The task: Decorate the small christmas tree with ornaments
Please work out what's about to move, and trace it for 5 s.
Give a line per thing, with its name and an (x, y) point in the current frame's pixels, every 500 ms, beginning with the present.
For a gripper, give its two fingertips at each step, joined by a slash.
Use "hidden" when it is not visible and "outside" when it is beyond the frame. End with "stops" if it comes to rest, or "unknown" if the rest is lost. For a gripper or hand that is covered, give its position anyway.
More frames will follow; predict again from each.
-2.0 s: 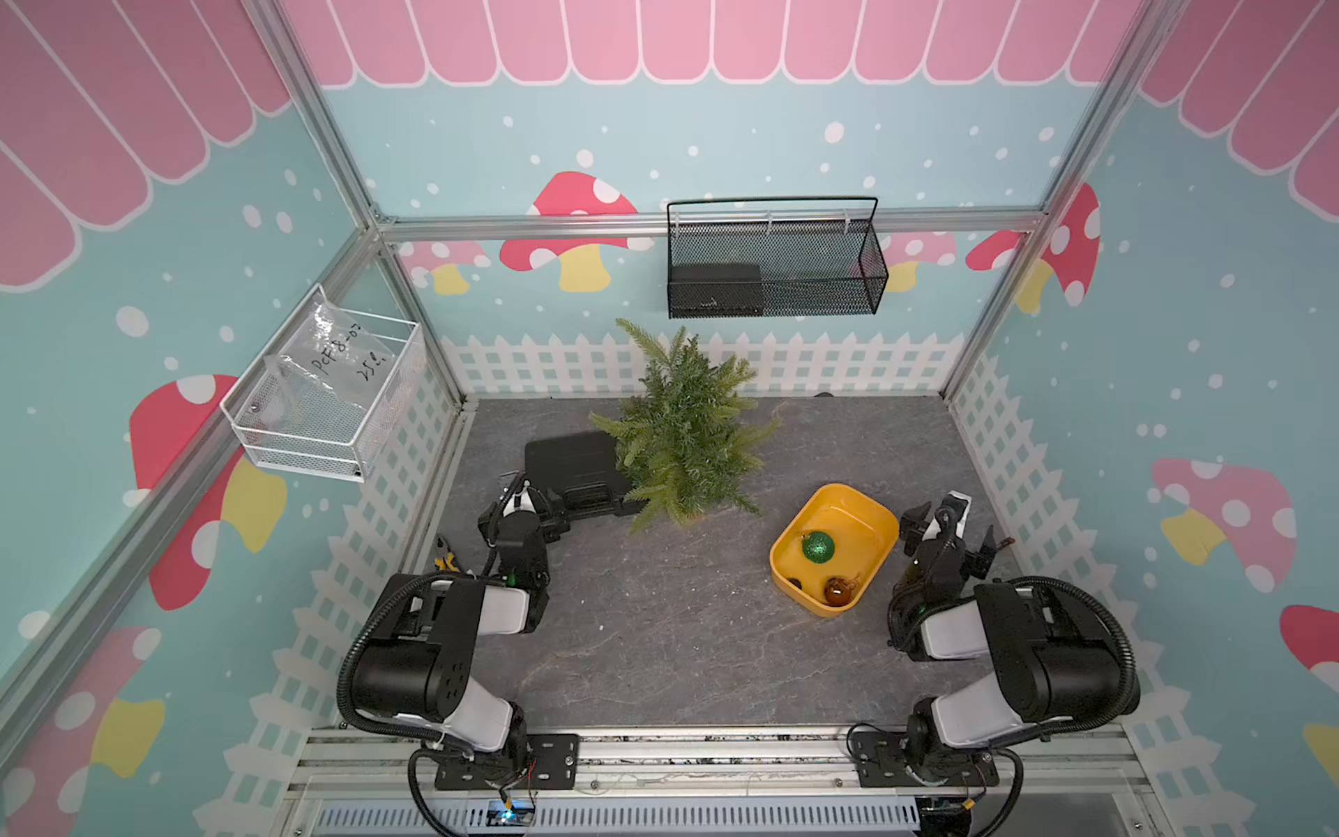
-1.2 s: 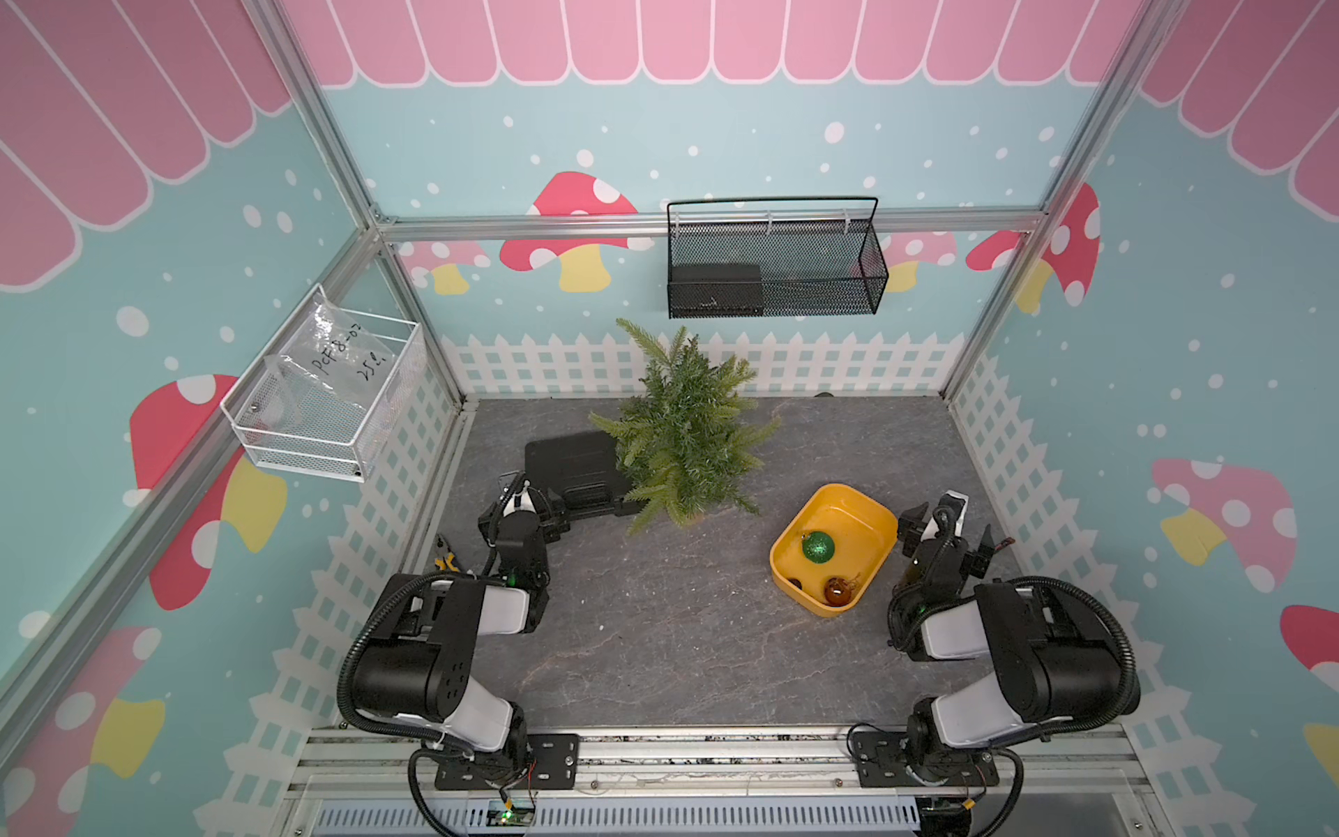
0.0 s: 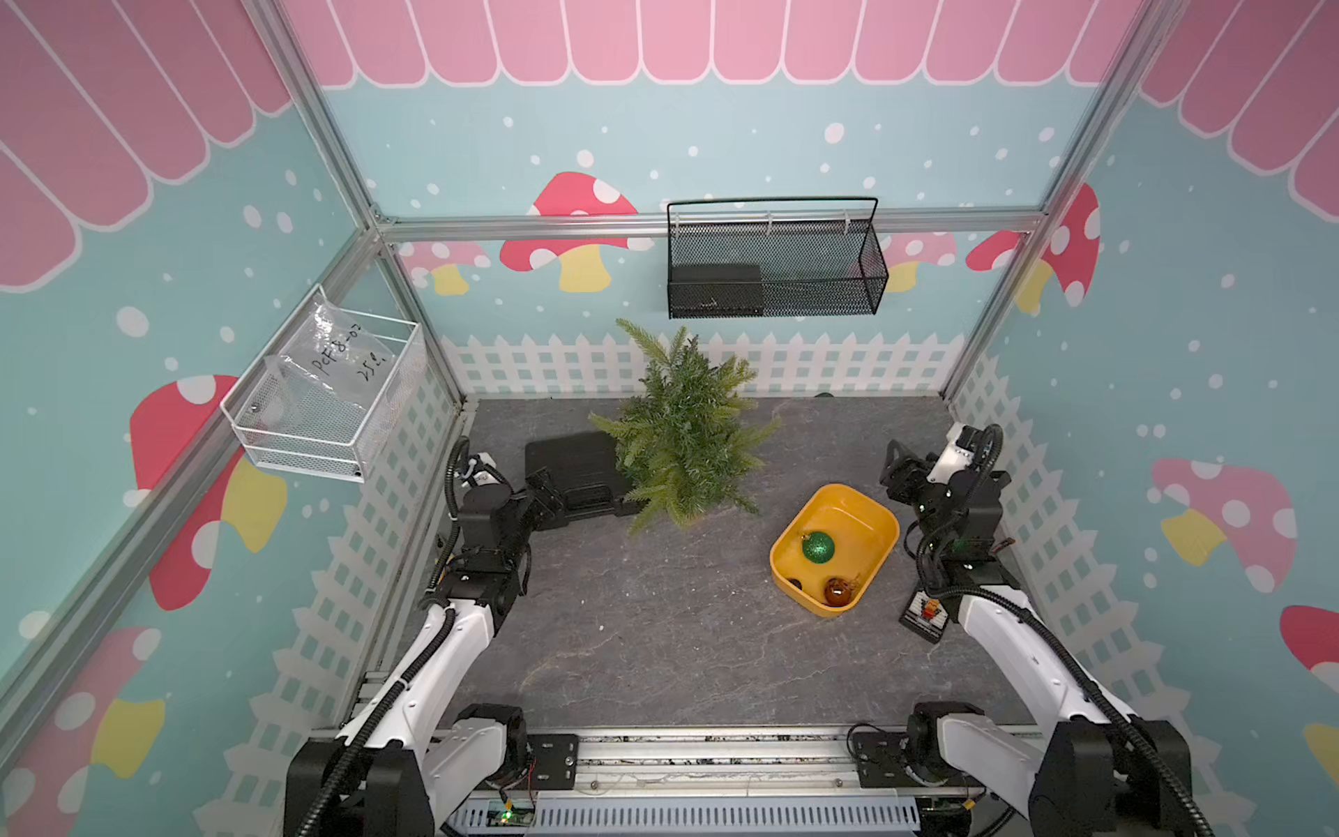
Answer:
green glitter ball ornament: (818, 546) (818, 546) (818, 546) (817, 546) (815, 545) (813, 536) (811, 497) (781, 467) (756, 455) (741, 451) (735, 449)
robot's left gripper: (516, 492)/(549, 470) (586, 551)/(618, 538) (586, 570)/(617, 556) (586, 576)/(617, 561) (587, 576)/(617, 561) (587, 576)/(617, 561) (593, 563)/(622, 550) (629, 501)/(650, 502) (668, 472)/(688, 478) (706, 455)/(716, 462) (716, 471)/(720, 475)
robot's right gripper: (893, 443)/(928, 455) (846, 508)/(876, 516) (817, 540)/(849, 542) (805, 546)/(835, 547) (797, 546)/(836, 547) (800, 549)/(831, 548) (809, 519)/(836, 515) (767, 482)/(794, 466) (745, 471)/(771, 449) (727, 475)/(749, 450) (724, 469)/(747, 444)

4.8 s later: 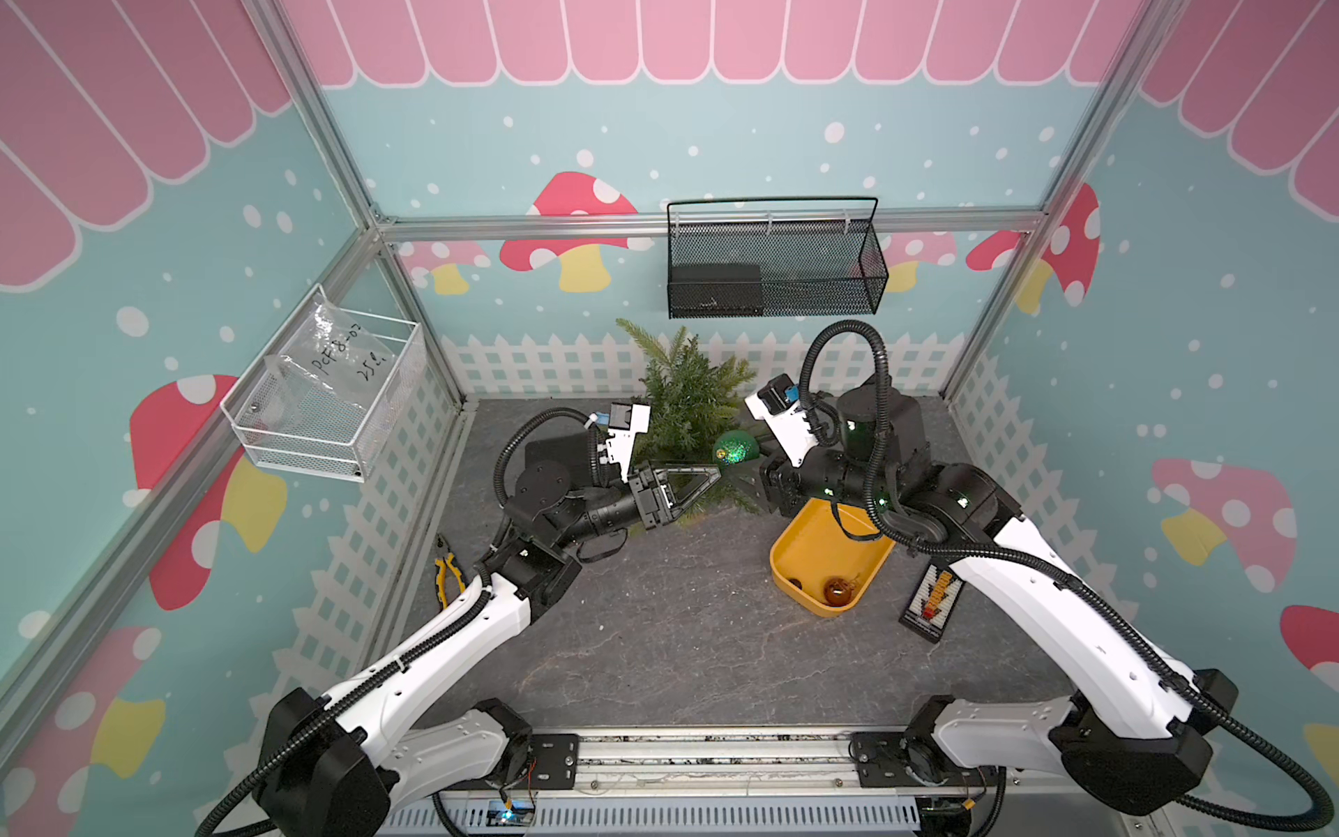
green glitter ball ornament: (734, 448) (736, 451) (753, 448) (757, 429) (753, 414) (739, 411) (735, 413) (738, 411) (741, 414) stops
robot's left gripper: (714, 467)/(719, 473) (719, 471)/(719, 472) (710, 467)/(710, 467) (710, 448)/(710, 448) (708, 424)/(717, 427) (698, 432)/(708, 434) (709, 431)/(713, 434) (717, 442)/(717, 442) (712, 440)/(713, 442) (723, 445)/(723, 449) (729, 452)/(729, 452)
robot's right gripper: (726, 469)/(748, 444) (725, 471)/(747, 446) (740, 467)/(765, 444) (753, 445)/(783, 425) (741, 429)/(771, 409) (727, 430)/(754, 406) (721, 435)/(746, 409) (723, 429)/(749, 403) (727, 433)/(753, 408) stops

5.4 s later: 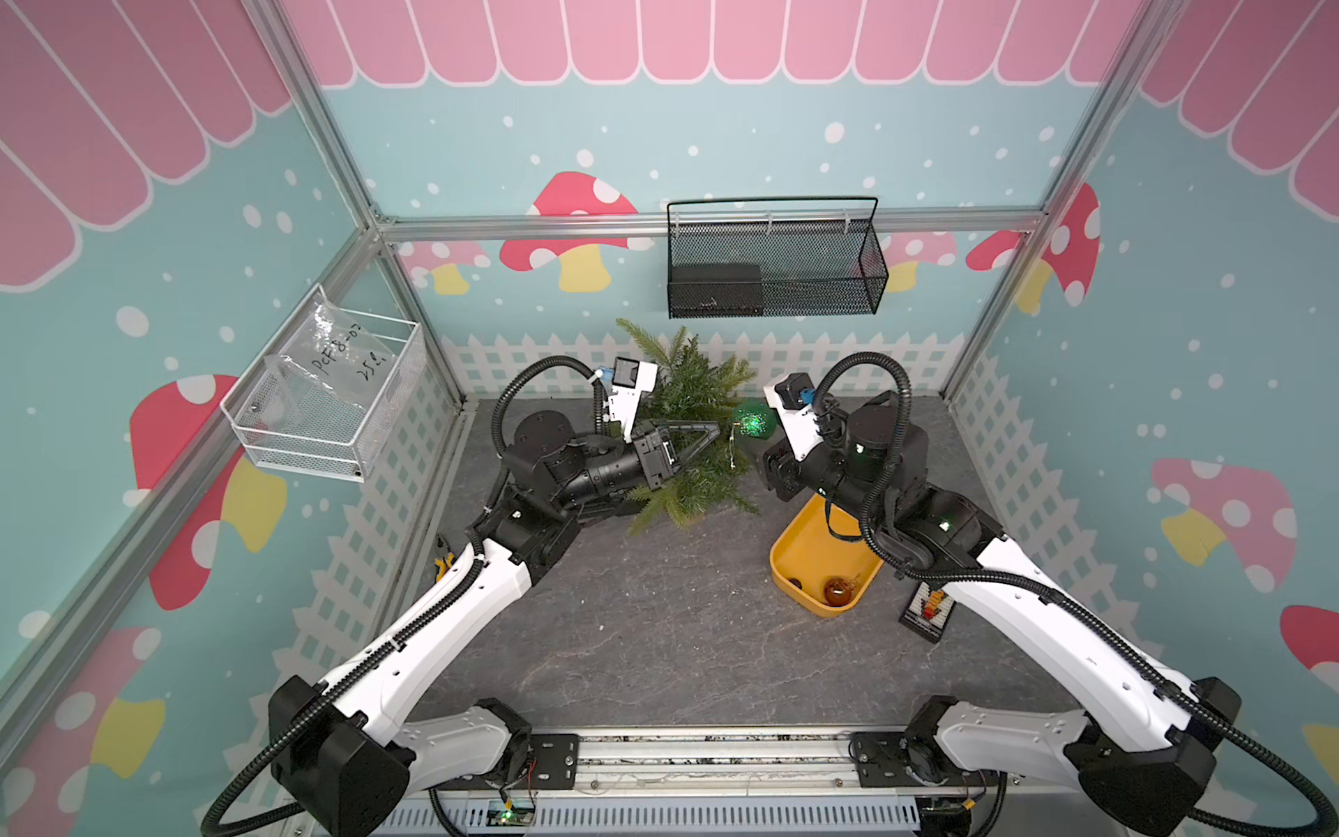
green glitter ball ornament: (755, 421) (753, 412) (752, 409) (754, 408) (754, 404) (745, 397) stops
robot's left gripper: (718, 429)/(718, 429) (713, 446)/(723, 453) (730, 455)/(738, 461) (729, 446)/(729, 446) (720, 429)/(720, 429) (718, 416)/(718, 416) stops
robot's right gripper: (739, 436)/(768, 413) (739, 426)/(768, 404) (738, 425)/(768, 403) (739, 424)/(769, 403) (739, 421)/(769, 402) (734, 405)/(766, 386) (732, 406)/(762, 389) (737, 409)/(768, 391) (744, 397)/(776, 383) (737, 395)/(768, 380) (737, 406)/(768, 391)

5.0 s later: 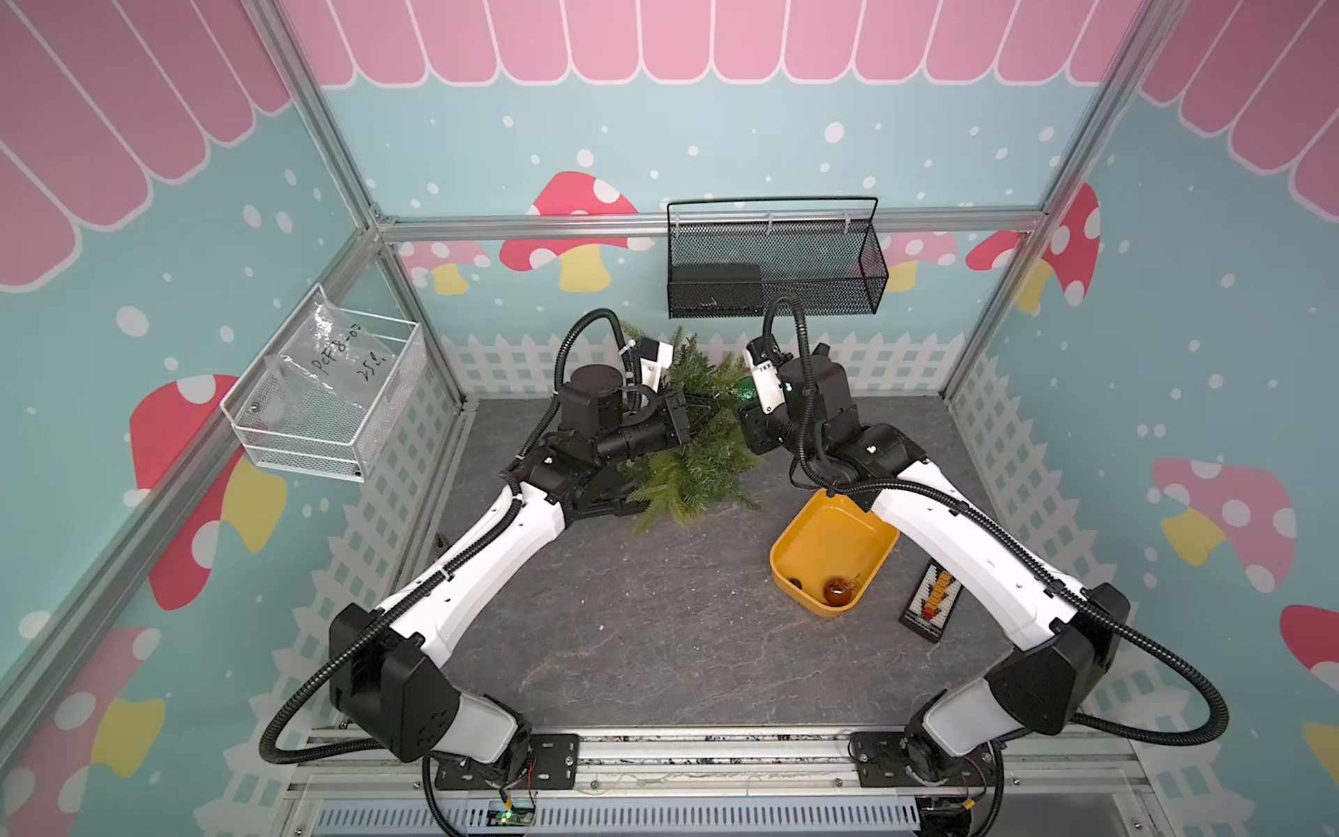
green glitter ball ornament: (749, 389) (754, 398) (755, 406) (741, 425) stops
robot's left gripper: (718, 405)/(718, 405) (717, 411)/(719, 410) (703, 415)/(715, 412) (689, 434)/(704, 431) (653, 488)/(673, 488) (655, 558)/(678, 559) stops
robot's right gripper: (737, 406)/(767, 391) (748, 411)/(778, 397) (750, 416)/(780, 403) (757, 424)/(801, 408) (830, 453)/(873, 450) (830, 546)/(863, 541) (823, 577)/(852, 572) (822, 594)/(843, 589) (814, 568)/(839, 565) (828, 593)/(852, 589) (823, 612)/(845, 608)

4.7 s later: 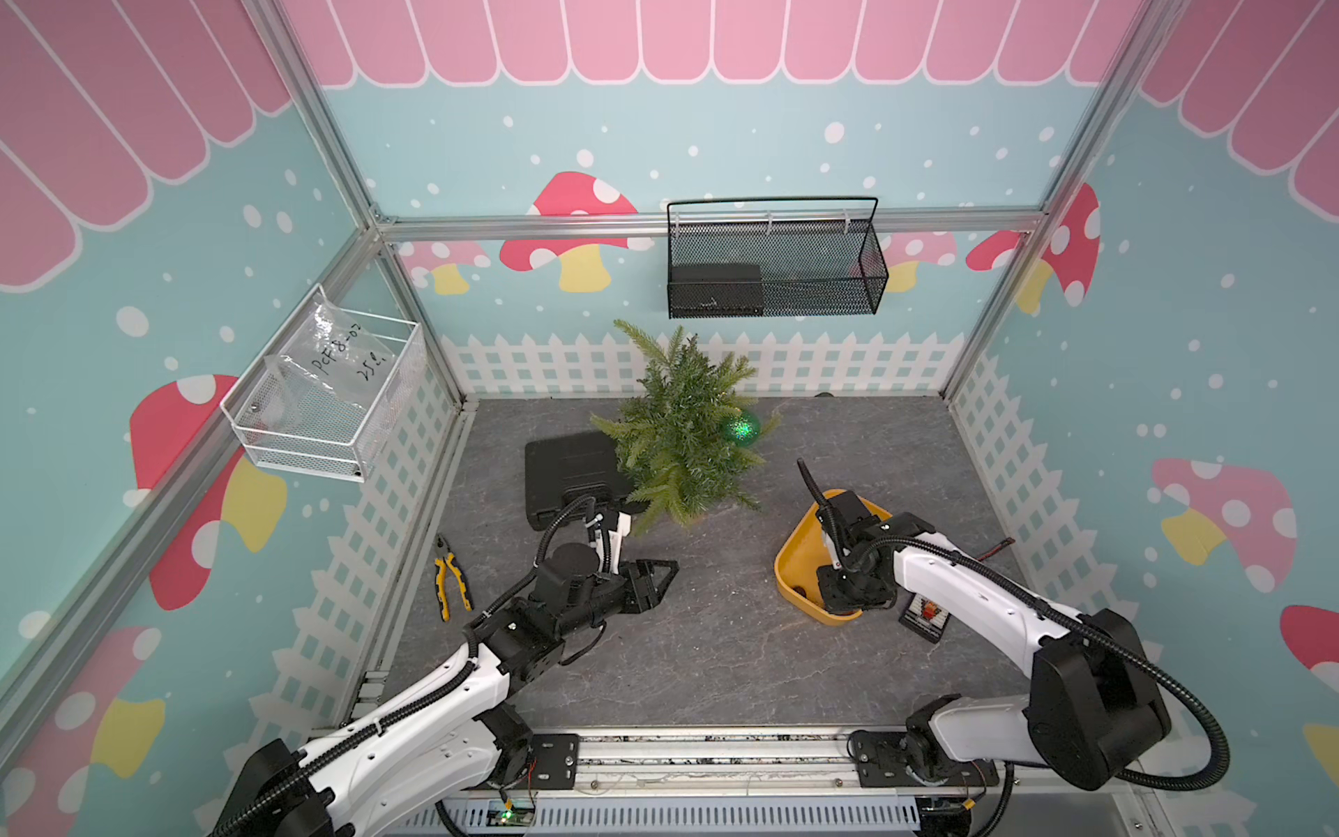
shiny copper ball ornament: hidden (833, 605) (833, 605) (833, 605) hidden hidden hidden (822, 496) (800, 456) (734, 413) (682, 419)
robot's left gripper: (655, 568)/(677, 567) (651, 565)/(673, 564) (651, 568)/(673, 567) (654, 565)/(676, 563) (656, 563)/(678, 561) (654, 561)/(676, 560) (655, 560)/(677, 559) (657, 546)/(679, 545) (625, 489)/(645, 486) (619, 454)/(636, 451) (617, 447)/(632, 446)
robot's right gripper: (828, 603)/(851, 598) (817, 606)/(839, 602) (816, 589)/(833, 587) (824, 577)/(853, 572) (825, 616)/(853, 609) (823, 615)/(847, 610) (830, 545)/(855, 543) (818, 525)/(842, 522) (787, 451)/(809, 445) (714, 410)/(733, 400) (664, 419)/(682, 407)

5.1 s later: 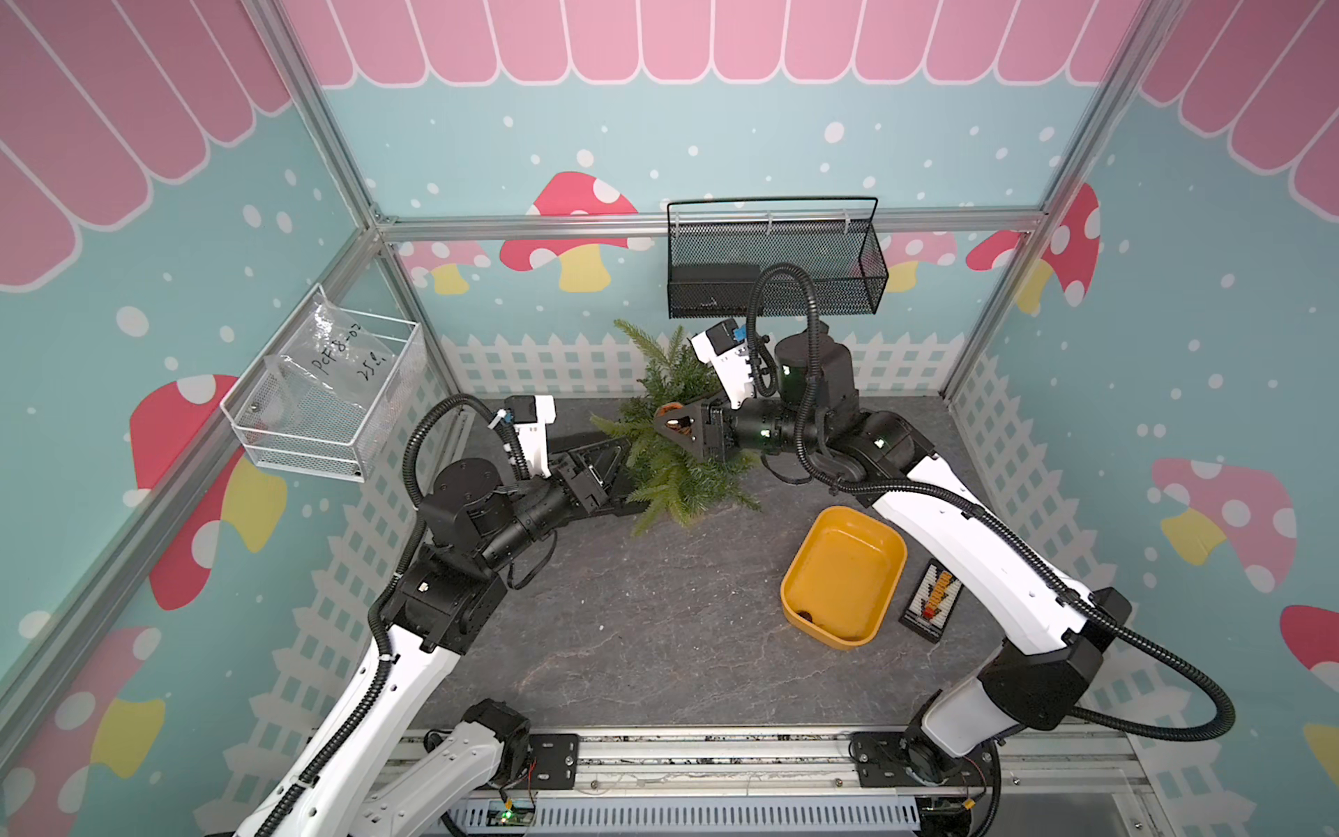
shiny copper ball ornament: (672, 421) (660, 405) (659, 395) (663, 402) (672, 416) (682, 437) (686, 442) (686, 445) (697, 452) (680, 458) (678, 456)
robot's left gripper: (614, 444)/(629, 442) (619, 442)/(635, 440) (636, 438)/(653, 435) (647, 434)/(659, 432) (643, 425)/(657, 423) (643, 409)/(660, 404) (653, 403)/(667, 399) (671, 405)/(674, 404) (671, 402)/(671, 402) (663, 402)/(678, 399) (649, 401)/(669, 398)
robot's right gripper: (658, 422)/(675, 410) (644, 405)/(662, 395) (645, 394)/(664, 388) (651, 399)/(670, 393) (659, 415)/(678, 407) (665, 438)/(683, 428) (667, 444)/(685, 433) (668, 448)/(686, 437) (678, 449)/(704, 431) (690, 441)/(717, 424) (765, 438)/(797, 427)

